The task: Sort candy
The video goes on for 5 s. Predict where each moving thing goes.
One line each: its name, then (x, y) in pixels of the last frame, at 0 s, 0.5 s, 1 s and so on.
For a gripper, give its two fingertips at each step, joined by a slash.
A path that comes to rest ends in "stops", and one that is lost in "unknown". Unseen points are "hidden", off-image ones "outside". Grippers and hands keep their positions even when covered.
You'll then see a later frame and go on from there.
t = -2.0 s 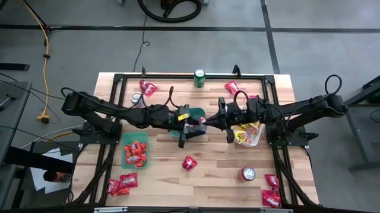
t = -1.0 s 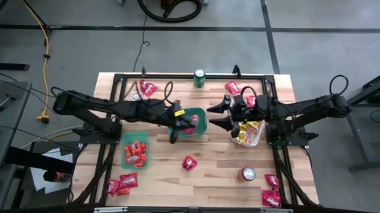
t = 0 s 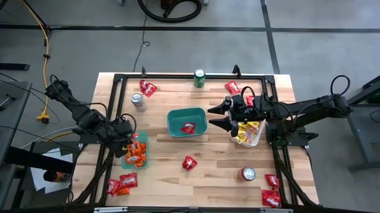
orange wrapped candy: (122, 191) (122, 191) hidden hidden hidden hidden hidden (137, 145) (138, 144) stops
robot's left gripper: (132, 142)/(132, 142) (130, 142)/(132, 149) (119, 181)/(122, 188) (120, 187)/(124, 194) (122, 187)/(125, 195) (124, 191)/(124, 192) (145, 141)/(145, 141) (141, 139)/(143, 142) (148, 126)/(152, 131) (178, 129)/(180, 135) (186, 146)/(187, 154)
robot's right gripper: (209, 121)/(208, 111) (209, 122)/(208, 112) (209, 125)/(209, 115) (209, 125)/(210, 116) (209, 123)/(210, 114) (208, 123)/(210, 115) (208, 123)/(210, 115) (208, 121)/(211, 113) (208, 124)/(209, 118) (210, 132)/(208, 125) (215, 138)/(214, 129)

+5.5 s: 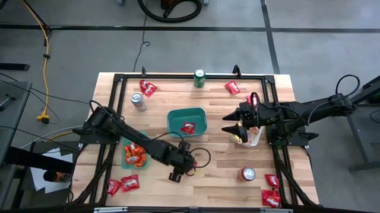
red candy packet: (189, 163) hidden (192, 146) (188, 122) (182, 124) stops
red candy packet: (145, 86) (145, 86) (145, 86) (145, 86) (145, 86) (145, 86) (145, 86) (145, 86) (145, 86) (160, 62) (184, 85)
robot's left gripper: (189, 160)/(187, 168) (191, 163)/(189, 171) (190, 155)/(190, 155) (188, 118)/(188, 118) (189, 118)/(190, 122) (169, 78)/(176, 84) (144, 75)/(151, 77) (142, 84)/(149, 87) (143, 87)/(144, 87) (149, 69)/(149, 69) (186, 85)/(186, 85)
robot's right gripper: (222, 129)/(222, 119) (222, 129)/(223, 119) (222, 128)/(224, 119) (222, 126)/(224, 116) (221, 124)/(224, 115) (221, 123)/(223, 114) (220, 114)/(225, 106) (221, 104)/(227, 98) (222, 108)/(228, 101) (222, 109)/(227, 102) (221, 105)/(227, 98)

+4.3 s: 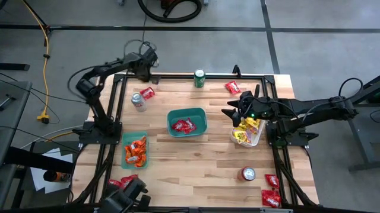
red candy packet: hidden (167, 69) (196, 100) (196, 112) (189, 115) (187, 122) stops
robot's left gripper: (145, 82)/(145, 82) (167, 69)/(167, 69) (196, 108)/(196, 108) (195, 116)/(195, 116) (186, 119)/(186, 119) (185, 116)/(186, 118) (190, 110)/(190, 116) (186, 107)/(186, 113) stops
robot's right gripper: (222, 110)/(227, 103) (222, 106)/(228, 99) (218, 108)/(221, 99) (218, 113)/(219, 104) (219, 102)/(220, 94) (219, 101)/(220, 93) (220, 112)/(219, 103) (241, 154)/(241, 149) (268, 186)/(270, 176) (275, 186)/(276, 174) (271, 185)/(273, 174)

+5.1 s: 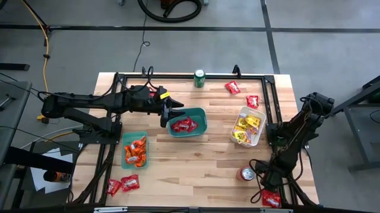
red candy packet: hidden hidden hidden hidden hidden (202, 124) (199, 116) (187, 112) (186, 122) (186, 125) (186, 125)
robot's left gripper: (184, 106)/(185, 113) (184, 104)/(185, 111) (183, 100)/(184, 107) (174, 86)/(176, 92) (174, 85)/(176, 92) (176, 102)/(176, 109) (171, 102)/(170, 108) (170, 99)/(170, 106) stops
robot's right gripper: (271, 184)/(274, 173) (272, 182)/(274, 172) (271, 181)/(272, 180) (271, 184)/(271, 184) (263, 160)/(263, 160) (216, 137)/(216, 137) (201, 112)/(201, 112) (188, 112)/(188, 112) (188, 116)/(188, 115) (189, 112)/(193, 103) (210, 104)/(211, 93)

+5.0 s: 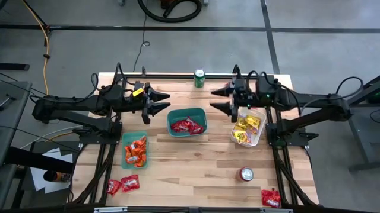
red candy packet: (130, 183) (130, 183) (130, 183) (130, 183) (134, 178) (154, 152) (175, 126) (189, 110) (192, 111) (193, 115) (194, 120)
robot's left gripper: (170, 97)/(170, 104) (165, 137)/(167, 141) (133, 188)/(135, 194) (126, 182)/(128, 187) (129, 185)/(129, 186) (160, 158)/(160, 158) (186, 110)/(186, 110) (187, 112)/(187, 112) (188, 109)/(188, 109) (186, 107)/(188, 113) (173, 94)/(173, 102)
robot's right gripper: (210, 103)/(211, 93) (210, 106)/(211, 95) (208, 109)/(210, 99) (206, 112)/(208, 102) (206, 112)/(208, 102) (206, 115)/(207, 105) (207, 118)/(206, 107) (206, 115)/(205, 105) (206, 114)/(205, 103) (206, 114)/(206, 103) (205, 101)/(207, 92)

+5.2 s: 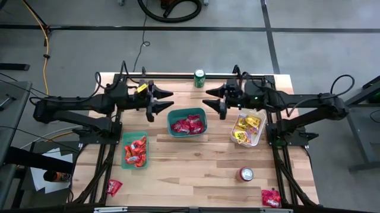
red candy packet: hidden (233, 88) (233, 88) (230, 89) (221, 94) (203, 111) (201, 113) (199, 116) (196, 118) stops
robot's left gripper: (173, 94)/(174, 102) (173, 91)/(174, 98) (171, 87)/(174, 94) (171, 88)/(173, 95) (159, 87)/(160, 95) (167, 98)/(166, 107) (179, 103)/(178, 111) (178, 98)/(178, 105) stops
robot's right gripper: (203, 101)/(206, 92) (213, 84)/(222, 80) (227, 90)/(236, 87) (232, 93)/(235, 93) (223, 93)/(223, 93) (204, 112)/(204, 112) (202, 116)/(202, 116) (193, 110)/(193, 110) (188, 122)/(191, 116) (196, 128)/(199, 119) (198, 115)/(202, 107)

